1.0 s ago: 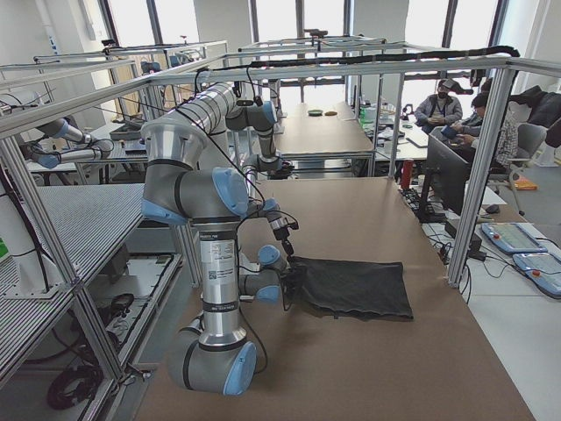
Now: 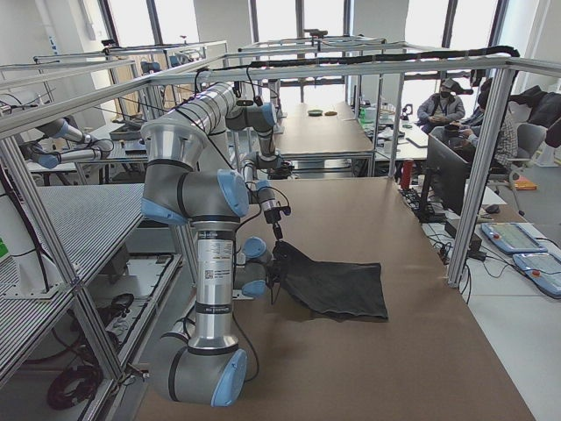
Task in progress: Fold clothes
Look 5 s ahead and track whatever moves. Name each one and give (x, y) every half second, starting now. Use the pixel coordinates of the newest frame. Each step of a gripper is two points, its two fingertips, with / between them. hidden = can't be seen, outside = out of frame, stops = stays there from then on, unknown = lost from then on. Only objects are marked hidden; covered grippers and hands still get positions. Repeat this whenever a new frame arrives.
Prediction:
black garment: (333, 285) (336, 286) (339, 287) (342, 288) stops
left gripper: (279, 240)/(281, 239) (297, 239)/(300, 239) (316, 239)/(319, 238) (334, 238)/(337, 237) (339, 240)/(343, 238) (343, 242)/(348, 240) (346, 244)/(352, 242) (351, 235)/(358, 233) (357, 223)/(364, 221) (360, 219)/(367, 218) (361, 218)/(369, 218)
right gripper: (282, 286)/(284, 283) (294, 288)/(296, 286) (306, 291)/(308, 288) (318, 294)/(320, 291) (323, 294)/(325, 291) (327, 294)/(329, 291) (331, 294)/(333, 290) (328, 288)/(331, 284) (323, 281)/(327, 277) (322, 282)/(328, 278) (324, 287)/(331, 283)

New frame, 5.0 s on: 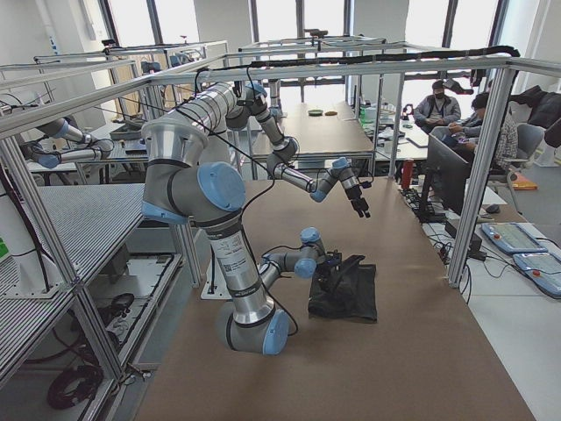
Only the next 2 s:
left gripper: (361, 218)/(369, 218) (362, 219)/(370, 219) (364, 219)/(371, 218) (369, 216)/(374, 215) (373, 213)/(376, 212)
right gripper: (323, 287)/(330, 283) (356, 299)/(362, 297) (382, 311)/(388, 309) (399, 319)/(403, 316) (412, 325)/(416, 322)

